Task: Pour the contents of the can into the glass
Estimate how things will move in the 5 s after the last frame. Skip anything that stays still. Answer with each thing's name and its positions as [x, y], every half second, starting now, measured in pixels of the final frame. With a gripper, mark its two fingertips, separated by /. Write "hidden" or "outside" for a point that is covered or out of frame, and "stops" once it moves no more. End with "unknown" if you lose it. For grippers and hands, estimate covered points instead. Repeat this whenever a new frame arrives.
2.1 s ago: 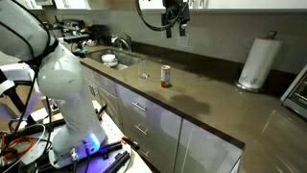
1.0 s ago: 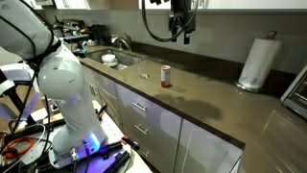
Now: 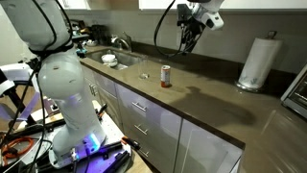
gripper: [183, 55]/[183, 44] [178, 55]/[180, 44] [173, 59]/[176, 49] [168, 60]/[174, 49] [166, 62]/[173, 51] [167, 67]/[175, 57] [165, 67]/[173, 59] [164, 69]/[172, 62] [163, 71]/[172, 65] [162, 68]/[171, 63] [160, 68]/[170, 64]

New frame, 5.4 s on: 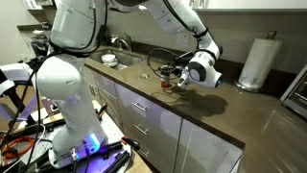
orange and white can: [166, 76] [166, 76] [165, 76] [165, 76] [165, 76] [164, 76] [164, 76] [162, 76] [158, 70] [157, 65] [157, 61]
gripper: [158, 69]/[167, 65] [157, 69]/[166, 65] [157, 69]/[165, 65] [157, 70]/[165, 66] [157, 70]/[163, 67] [157, 69]/[162, 67] [157, 69]/[162, 67] [154, 69]/[159, 67] [149, 63]/[154, 62] [147, 58]/[152, 56] [150, 54]/[156, 53]

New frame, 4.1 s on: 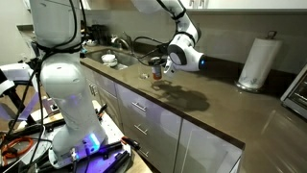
orange and white can: [156, 68] [157, 64] [157, 60] [153, 59] [153, 59] [153, 59] [153, 59] [152, 58] [150, 56] [149, 54] [149, 51]
gripper: [148, 62]/[153, 60] [148, 57]/[153, 55] [149, 54]/[155, 53] [144, 54]/[150, 53] [144, 55]/[150, 54] [144, 55]/[150, 54] [144, 55]/[150, 54] [144, 55]/[149, 54] [142, 55]/[148, 54] [140, 50]/[146, 50] [140, 48]/[146, 47]

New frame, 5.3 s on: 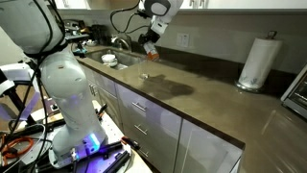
orange and white can: [150, 49] [150, 49] [150, 48] [149, 46] [148, 45] stops

